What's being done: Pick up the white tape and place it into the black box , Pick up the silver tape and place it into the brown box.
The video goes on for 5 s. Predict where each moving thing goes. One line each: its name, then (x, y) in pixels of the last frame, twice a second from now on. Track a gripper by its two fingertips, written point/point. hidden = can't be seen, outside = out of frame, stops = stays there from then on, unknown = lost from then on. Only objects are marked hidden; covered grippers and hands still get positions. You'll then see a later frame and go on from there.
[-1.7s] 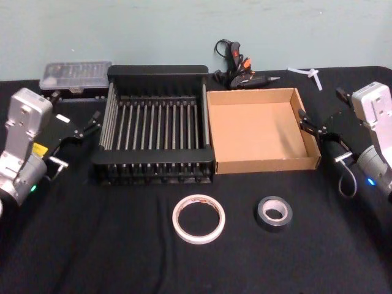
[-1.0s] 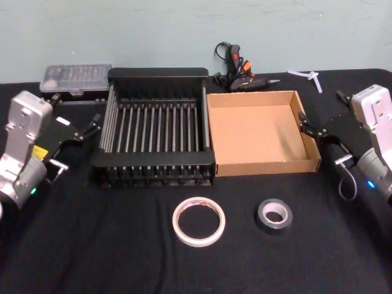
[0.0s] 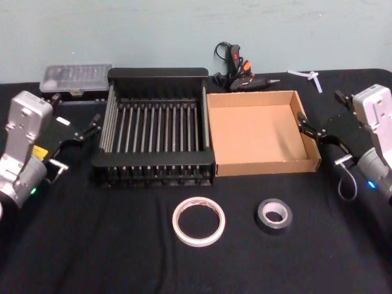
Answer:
robot's right gripper: (303, 111)/(338, 93) (292, 116)/(326, 98) (282, 134)/(316, 116) (272, 170)/(303, 150) (277, 197)/(308, 177) (280, 205)/(310, 185) (280, 207)/(310, 188) (276, 207)/(306, 189) (275, 208)/(304, 189) (276, 207)/(303, 190) (283, 203)/(297, 194)

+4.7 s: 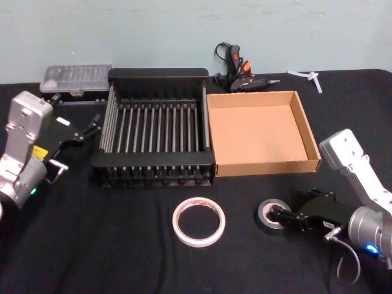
silver tape roll: (274, 216) (276, 210) (278, 204) (281, 198) (285, 157) (284, 119) (277, 111) (268, 121) (268, 122) (269, 134) (269, 134)
robot's right gripper: (279, 206)/(301, 191) (286, 201)/(295, 196) (289, 200)/(294, 197) (290, 186)/(295, 183) (296, 145)/(301, 141) (294, 108)/(300, 104) (285, 102)/(291, 99) (276, 113)/(281, 110) (275, 114)/(281, 110) (268, 117)/(286, 106) (263, 119)/(292, 103)

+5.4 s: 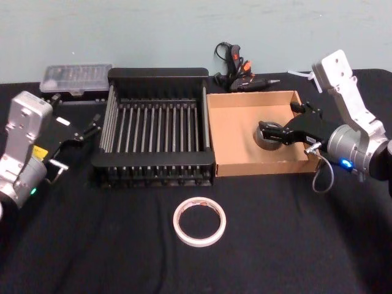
white tape roll: (199, 219) (199, 219) (199, 219) (199, 219) (199, 219) (199, 219) (199, 219) (199, 219) (200, 220) (203, 224) (206, 228)
robot's right gripper: (265, 122)/(294, 106) (252, 151)/(281, 131) (232, 186)/(258, 163) (216, 201)/(241, 177) (210, 210)/(234, 185) (207, 214)/(231, 189) (206, 215)/(229, 190) (206, 218)/(230, 192) (206, 218)/(230, 192) (210, 213)/(225, 196) (217, 207)/(221, 202)

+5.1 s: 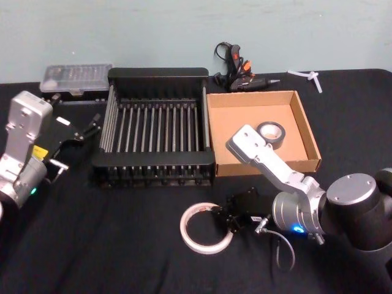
white tape roll: (207, 228) (206, 225) (206, 219) (206, 204) (206, 185) (202, 151) (198, 116) (185, 113) (177, 113) (176, 115) (171, 101)
robot's right gripper: (217, 207)/(221, 203) (218, 206)/(221, 203) (217, 196)/(220, 193) (220, 176)/(223, 173) (220, 164)/(223, 161) (223, 126)/(226, 123) (214, 97)/(217, 94) (197, 90)/(201, 87) (188, 97)/(191, 94) (188, 97)/(192, 93) (181, 102)/(196, 87)

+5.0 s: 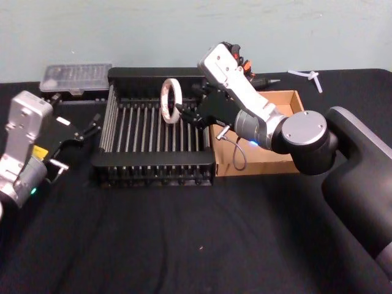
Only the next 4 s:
white tape roll: (171, 101) (184, 107) stops
robot's right gripper: (181, 102)/(196, 87) (176, 107)/(201, 81) (179, 101)/(205, 75) (222, 89)/(253, 64) (271, 100)/(306, 78) (282, 114)/(317, 94) (281, 118)/(315, 99) stops

